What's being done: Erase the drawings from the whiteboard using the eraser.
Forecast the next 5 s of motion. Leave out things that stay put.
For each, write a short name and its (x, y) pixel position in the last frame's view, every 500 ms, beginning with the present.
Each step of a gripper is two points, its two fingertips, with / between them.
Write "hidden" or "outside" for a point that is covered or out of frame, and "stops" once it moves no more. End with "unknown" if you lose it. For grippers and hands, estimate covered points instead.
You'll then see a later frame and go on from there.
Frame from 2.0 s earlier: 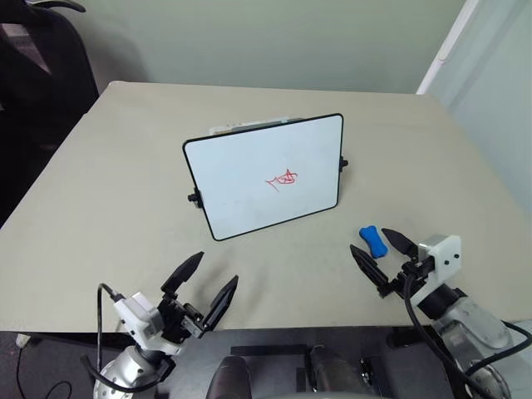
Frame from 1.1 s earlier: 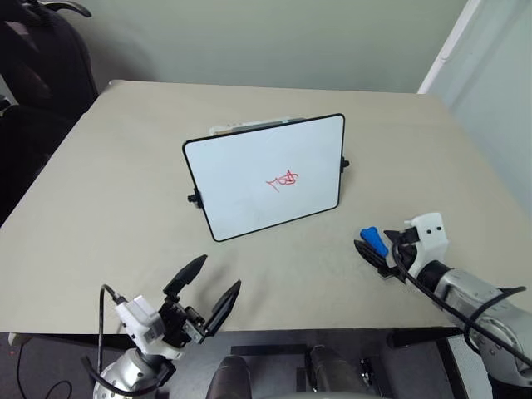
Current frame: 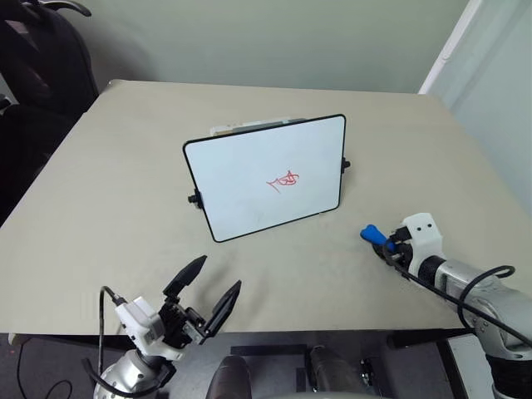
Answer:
blue bone-shaped eraser: (378, 239) (318, 178) (307, 182) (291, 161) (289, 156) (293, 159) (298, 192) (297, 192) (295, 191) (303, 204) (286, 171)
left gripper: (207, 255)/(241, 280) (213, 254)/(247, 280) (213, 252)/(247, 278) (209, 250)/(243, 276) (207, 249)/(241, 274) (205, 249)/(239, 274) (205, 249)/(239, 274) (205, 248)/(239, 272) (205, 247)/(239, 271) (199, 245)/(233, 268) (199, 248)/(233, 271)
right gripper: (372, 244)/(387, 238) (313, 185)/(327, 177) (303, 190)/(315, 181) (289, 168)/(301, 160) (286, 163)/(299, 155) (291, 166)/(303, 158) (298, 199)/(308, 190) (296, 198)/(307, 190) (294, 198)/(305, 190) (303, 211)/(313, 203) (285, 178)/(296, 170)

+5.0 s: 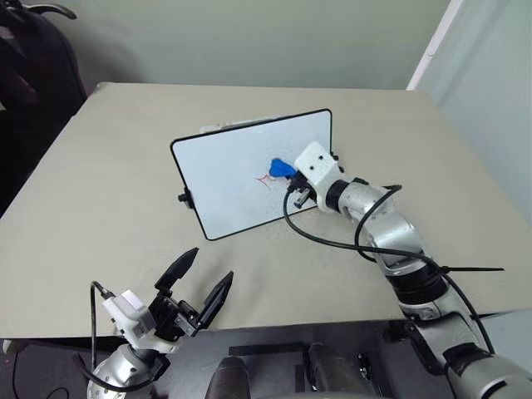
blue bone-shaped eraser: (286, 171) (296, 192) (274, 162) (289, 197) (275, 160) (274, 169) (271, 177) (270, 185) (294, 192) (313, 192) (302, 187)
right gripper: (285, 178)/(296, 170) (295, 199)/(306, 190) (274, 169)/(283, 160) (288, 203)/(299, 195) (275, 167)/(285, 159) (274, 176)/(284, 168) (271, 184)/(281, 176) (270, 192)/(280, 184) (290, 197)/(300, 188) (307, 196)/(318, 188) (297, 192)/(308, 183)

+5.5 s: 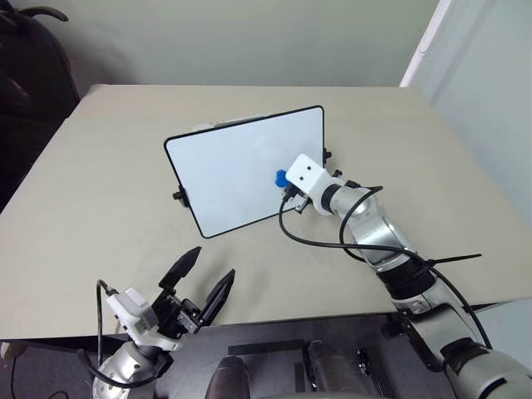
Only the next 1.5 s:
blue bone-shaped eraser: (291, 181) (305, 189) (367, 191) (362, 235)
left gripper: (201, 246)/(235, 268) (204, 248)/(238, 271) (206, 249)/(239, 273) (212, 250)/(245, 275)
right gripper: (288, 187)/(298, 179) (301, 195)/(312, 186) (362, 196)/(374, 186) (363, 229)/(388, 226)

